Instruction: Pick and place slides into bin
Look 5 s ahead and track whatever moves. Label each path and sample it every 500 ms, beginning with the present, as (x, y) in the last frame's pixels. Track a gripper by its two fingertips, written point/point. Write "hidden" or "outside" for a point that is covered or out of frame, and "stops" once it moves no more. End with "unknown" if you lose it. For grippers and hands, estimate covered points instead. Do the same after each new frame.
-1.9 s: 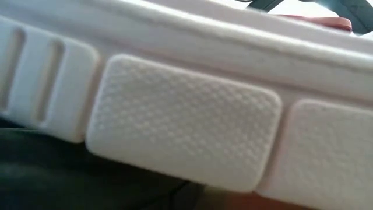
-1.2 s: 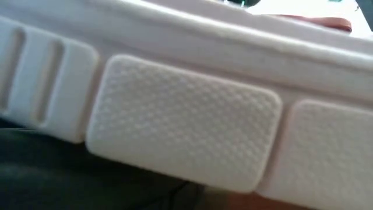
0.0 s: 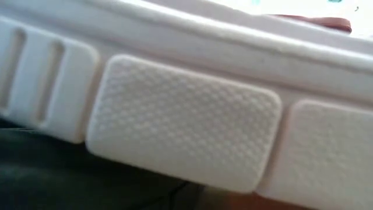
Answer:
pink slide sandal: (201, 93) (201, 93) (201, 93) (201, 93) (201, 93) (192, 100) (185, 110) (191, 97) (201, 77) hidden hidden

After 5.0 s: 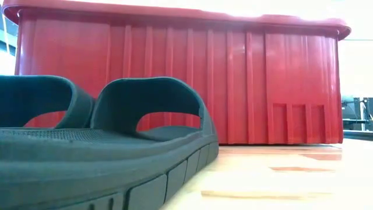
left gripper: outside outside (172, 28)/(139, 28) (174, 47)/(143, 47) outside outside outside outside outside outside (174, 55)/(149, 55)
right gripper: outside outside (249, 39)/(258, 40) (246, 55)/(256, 57) outside outside outside outside outside outside outside

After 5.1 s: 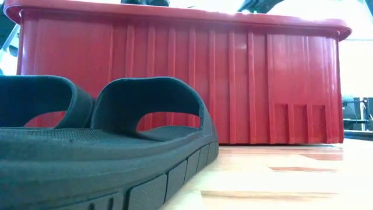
black slide sandal: (36, 120) (36, 120) (36, 120) (36, 120) (36, 120) (36, 120) (36, 120) (36, 120) (37, 120) (40, 108) (38, 61)
black slide sandal: (108, 149) (108, 149) (108, 149) (108, 149) (108, 149) (108, 149) (108, 149) (108, 149) (109, 149) (122, 149) (161, 152)
left gripper: (174, 55)/(149, 55) (172, 23)/(148, 23) outside outside outside outside (50, 73)/(40, 75) (46, 90)/(34, 93) (40, 108)/(26, 112) (31, 111)/(17, 114) outside
right gripper: outside (224, 50)/(248, 51) (239, 14)/(258, 18) outside outside outside outside outside outside outside outside

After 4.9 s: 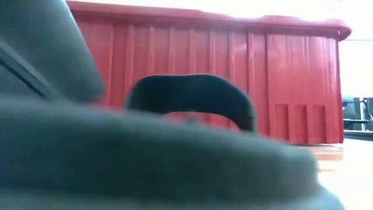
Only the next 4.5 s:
black slide sandal: (38, 61) hidden hidden hidden (182, 1) (195, 2) (202, 4) (203, 5) (202, 5) hidden
black slide sandal: (159, 152) (170, 152) stops
left gripper: outside outside outside outside (197, 7)/(192, 5) (213, 8)/(206, 6) (224, 12)/(216, 9) (226, 13)/(217, 10) (226, 13)/(214, 12) (228, 17)/(205, 19)
right gripper: outside outside outside outside (217, 4)/(235, 12) (218, 19)/(239, 28) (221, 35)/(242, 42) (224, 41)/(245, 47) (221, 38)/(242, 44) (221, 38)/(242, 44)

